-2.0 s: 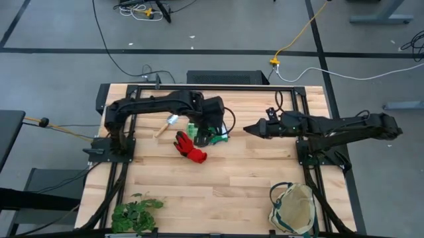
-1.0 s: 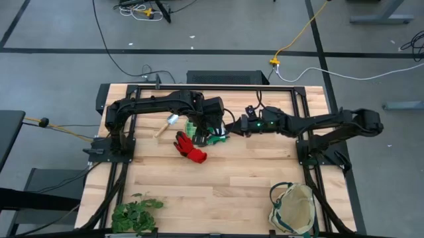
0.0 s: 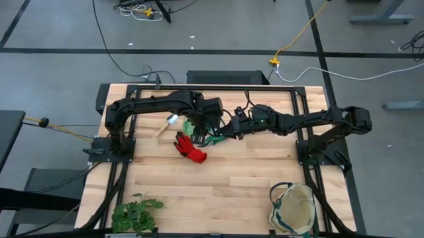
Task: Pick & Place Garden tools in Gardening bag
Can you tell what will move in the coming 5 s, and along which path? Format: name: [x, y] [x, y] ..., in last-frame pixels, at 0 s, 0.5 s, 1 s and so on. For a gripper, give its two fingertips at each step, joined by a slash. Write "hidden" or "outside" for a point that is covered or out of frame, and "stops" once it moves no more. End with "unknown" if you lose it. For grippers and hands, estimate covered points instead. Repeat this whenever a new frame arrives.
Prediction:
green spray bottle: [203, 130] [203, 130] [203, 129] [202, 129] [202, 129] [202, 128] [202, 128] [205, 124] [210, 120] [218, 119] [227, 128]
robot's left gripper: [207, 124]/[206, 132] [207, 124]/[206, 132] [207, 124]/[205, 132] [208, 123]/[205, 135] [204, 121]/[201, 134] [207, 111]/[205, 124] [207, 109]/[206, 122] [198, 105]/[198, 119] [197, 104]/[196, 117] [196, 106]/[196, 113] [196, 109]/[196, 111]
robot's right gripper: [216, 132]/[218, 134] [217, 132]/[218, 134] [217, 133]/[218, 134] [217, 133]/[218, 134] [217, 133]/[218, 134] [217, 133]/[218, 134] [217, 133]/[218, 134] [222, 130]/[222, 131] [229, 127]/[229, 127] [237, 125]/[237, 124] [247, 129]/[246, 129]

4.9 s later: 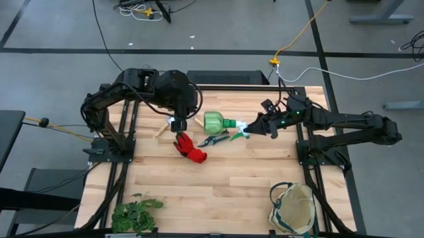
green spray bottle: [224, 125] [240, 141] [248, 148] [243, 124] [248, 87] [258, 81] [264, 99] [268, 123] [271, 143] [275, 156] [282, 168]
robot's right gripper: [245, 130]/[244, 129] [261, 137]/[259, 136] [272, 147]/[270, 145] [264, 127]/[263, 125] [265, 100]/[265, 99] [275, 97]/[276, 95] [289, 111]/[288, 108] [293, 134]/[292, 132] [294, 141]/[293, 139] [295, 151]/[294, 148] [306, 157]/[304, 155]

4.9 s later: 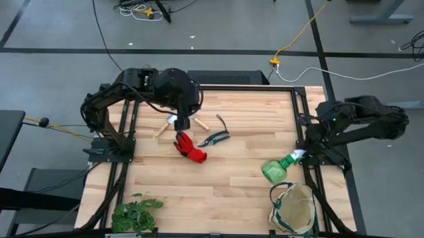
green spray bottle: [280, 167] [291, 171] [295, 171] [292, 168] [290, 168] [290, 168] [291, 168] [293, 165] [295, 165] [292, 168] [294, 175]
robot's left gripper: [200, 107]/[200, 108] [211, 100]/[211, 101] [218, 94]/[218, 96] [216, 109]/[216, 110] [210, 109]/[210, 111] [211, 118]/[211, 119] [199, 120]/[198, 122] [194, 119]/[193, 120] stops
robot's right gripper: [304, 156]/[302, 154] [312, 157]/[310, 155] [315, 155]/[312, 153] [312, 154]/[310, 152] [312, 154]/[310, 152] [312, 154]/[310, 152] [313, 155]/[311, 153] [314, 151]/[312, 149] [318, 149]/[315, 147] [315, 152]/[312, 150] [316, 157]/[313, 155]

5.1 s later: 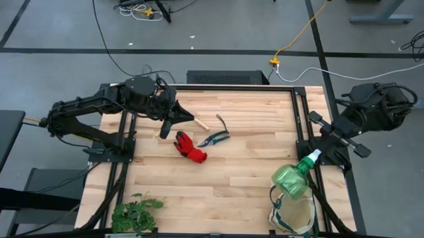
green spray bottle: [294, 177] [304, 183] [309, 187] [304, 188] [300, 192] [297, 197] [294, 203] [296, 207] [300, 209] [304, 204] [307, 199]
robot's right gripper: [318, 157]/[315, 155] [327, 163]/[323, 161] [328, 165]/[325, 163] [323, 167]/[321, 165] [319, 170]/[316, 168] [319, 177]/[317, 175] [315, 185]/[313, 183] [318, 192]/[315, 190] [319, 189]/[316, 187] [323, 181]/[320, 179] [322, 178]/[320, 176]

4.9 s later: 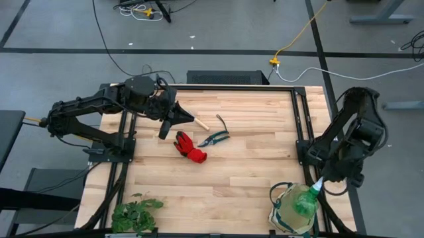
green spray bottle: [307, 200] [304, 197] [302, 198] stops
robot's right gripper: [323, 179]/[321, 177] [321, 178]/[318, 176] [321, 180]/[317, 177] [324, 182]/[315, 175] [318, 177]/[311, 171] [307, 173]/[302, 166] [303, 170]/[298, 162] [300, 156]/[295, 148] [297, 144]/[293, 135] [299, 131]/[296, 122] [295, 129]/[293, 120]

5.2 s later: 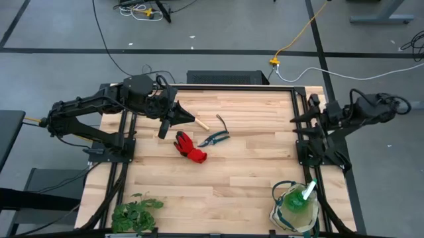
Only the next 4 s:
robot's left gripper: [195, 119]/[195, 120] [195, 119]/[195, 120] [195, 119]/[195, 120] [194, 118]/[194, 119] [182, 124]/[182, 125] [169, 119]/[169, 121] [171, 118]/[171, 119] [165, 112]/[169, 118] [160, 106]/[167, 114]
robot's right gripper: [291, 132]/[288, 123] [279, 140]/[276, 132] [274, 128]/[271, 120] [266, 122]/[264, 115] [262, 112]/[263, 106] [258, 113]/[259, 107] [252, 118]/[253, 111] stops

